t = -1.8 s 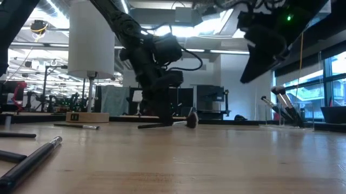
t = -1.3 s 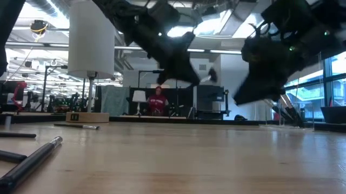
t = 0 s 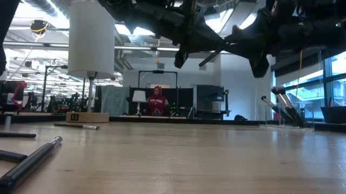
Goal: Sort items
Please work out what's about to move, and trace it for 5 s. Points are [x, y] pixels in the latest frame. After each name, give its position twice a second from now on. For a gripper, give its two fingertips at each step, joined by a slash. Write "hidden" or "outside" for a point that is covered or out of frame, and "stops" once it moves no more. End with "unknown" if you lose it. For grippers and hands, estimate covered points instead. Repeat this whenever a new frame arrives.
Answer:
large fluffy makeup brush: [221, 51] [222, 54] [223, 56] [227, 57] [243, 56] [259, 55] [274, 64] [281, 72] [281, 73] [284, 80] [287, 90]
robot's left gripper: [225, 46]/[226, 44] [227, 43]/[228, 40] [226, 46]/[229, 39] [219, 59]/[226, 46] [200, 72]/[209, 65] [173, 95]/[183, 93] [176, 108]/[186, 107] stops
robot's right gripper: [224, 41]/[223, 49] [225, 39]/[225, 41] [225, 42]/[224, 44] [225, 62]/[225, 64] [229, 59]/[230, 59] [249, 45]/[249, 45] [270, 61]/[271, 60] [278, 74]/[279, 73] [278, 70]/[279, 70] [285, 76]/[286, 76] [285, 84]/[287, 83]

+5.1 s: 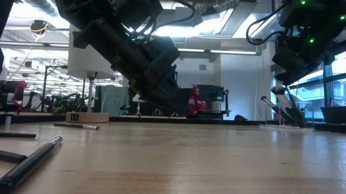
large fluffy makeup brush: [287, 92] [290, 102] stops
slim black brush with silver ferrule: [77, 126] [77, 126] [77, 126] [77, 126] [77, 126] [77, 126] [77, 126] [77, 126] [77, 126] [100, 121] [140, 90]
robot's left gripper: [177, 109]/[186, 107] [177, 108]/[186, 106] [179, 103]/[187, 101] [156, 101]/[160, 99] [54, 88]/[57, 67] [49, 106]/[60, 100] [75, 108]/[74, 108] [82, 119]/[73, 121] [75, 127]/[71, 128] [88, 126]/[88, 126] [159, 95]/[159, 94]
robot's right gripper: [285, 85]/[287, 84] [272, 78]/[275, 77] [260, 64]/[262, 64] [255, 50]/[255, 50] [235, 55]/[235, 55] [233, 50]/[233, 51] [235, 52]/[235, 52] [242, 61]/[242, 61] [242, 60]/[242, 61] [242, 60]/[242, 61] [226, 50]/[226, 54]

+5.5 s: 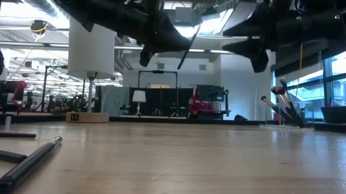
slim black brush with silver ferrule: [190, 46] [201, 33] [206, 39] [205, 46] [203, 56] [214, 56] [240, 65] [255, 84] [260, 101] [263, 107] [264, 108]
robot's left gripper: [190, 47]/[191, 46] [201, 34]/[202, 33] [208, 39]/[208, 38] [207, 44]/[207, 43] [206, 48]/[206, 46] [178, 96]/[184, 93] [156, 108]/[164, 110] [159, 123]/[165, 126] [159, 124]/[164, 127] [159, 121]/[164, 123] [103, 104]/[102, 101]
robot's right gripper: [223, 36]/[222, 48] [218, 12]/[216, 24] [209, 24]/[209, 34] [205, 26]/[204, 35] [200, 26]/[200, 28] [200, 41]/[201, 42] [236, 46]/[237, 46] [249, 81]/[250, 80] [253, 96]/[254, 95] [251, 96]/[256, 95] [226, 61]/[228, 63]

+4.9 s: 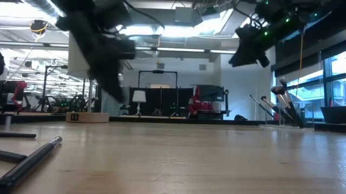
slim black brush with silver ferrule: [30, 163] [30, 163] [30, 163] [59, 149] [130, 112] [187, 82] [186, 77] [186, 78] [190, 89] [208, 86] [234, 70]
robot's left gripper: [124, 103]/[125, 102] [93, 98]/[87, 89] [72, 142]/[38, 145] [50, 154]/[31, 158] [120, 121]/[117, 123] [168, 63]/[167, 64] [168, 60]/[167, 61] [168, 57]/[167, 59] [170, 60]/[168, 65] [163, 66]/[164, 78] [143, 120]/[150, 126]
robot's right gripper: [229, 64]/[232, 66] [212, 42]/[213, 46] [215, 23]/[215, 28] [215, 24]/[215, 29] [217, 44]/[217, 48] [205, 48]/[201, 57] [184, 54]/[176, 71] [166, 58]/[164, 64] [165, 74]/[165, 76] [190, 82]/[191, 82] [228, 65]/[229, 65]

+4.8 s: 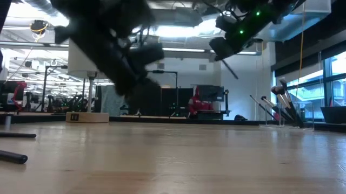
slim black brush with silver ferrule: [264, 108] [264, 108] [267, 109] [271, 110] [285, 110] [298, 111] stops
slim black brush with silver ferrule: [224, 63] [249, 81] [258, 92] [267, 103] [285, 108] [300, 110] stops
clear acrylic brush holder: [287, 115] [287, 115] [289, 115] [292, 115] [296, 115] [300, 116] stops
robot's left gripper: [156, 106]/[162, 114] [134, 122]/[141, 128] [134, 122]/[141, 127] [135, 122]/[142, 127] [135, 122]/[142, 127] [135, 122]/[142, 127] [135, 122]/[143, 126] [129, 98]/[133, 98] [19, 106]/[14, 105] outside outside
robot's right gripper: [215, 61]/[216, 61] [240, 78]/[241, 78] [249, 92]/[251, 91] [250, 95]/[253, 94] [250, 89]/[254, 87] [254, 77]/[259, 77] [270, 86]/[275, 86] [232, 41]/[234, 47] [228, 28]/[228, 34] stops

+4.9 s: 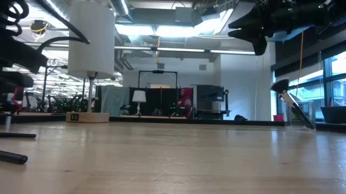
thin black makeup brush: [12, 135] [34, 122] [56, 108] [112, 84] [163, 86] [179, 81] [183, 79] [183, 84] [194, 87] [230, 75] [262, 66]
robot's left gripper: outside outside [19, 121]/[17, 122] [103, 84]/[101, 85] [154, 79]/[153, 80] [171, 64]/[170, 65] [171, 64]/[170, 65] [172, 64]/[170, 67] [170, 55]/[169, 68] [140, 107]/[145, 118] [144, 118]/[150, 123]
robot's right gripper: [228, 27]/[228, 34] [228, 27]/[228, 34] [227, 31]/[227, 38] [221, 51]/[221, 59] [210, 67]/[209, 75] [192, 58]/[188, 69] [175, 66]/[172, 78] [172, 72]/[172, 73] [175, 91]/[175, 92] [224, 61]/[224, 61] [266, 71]/[267, 71]

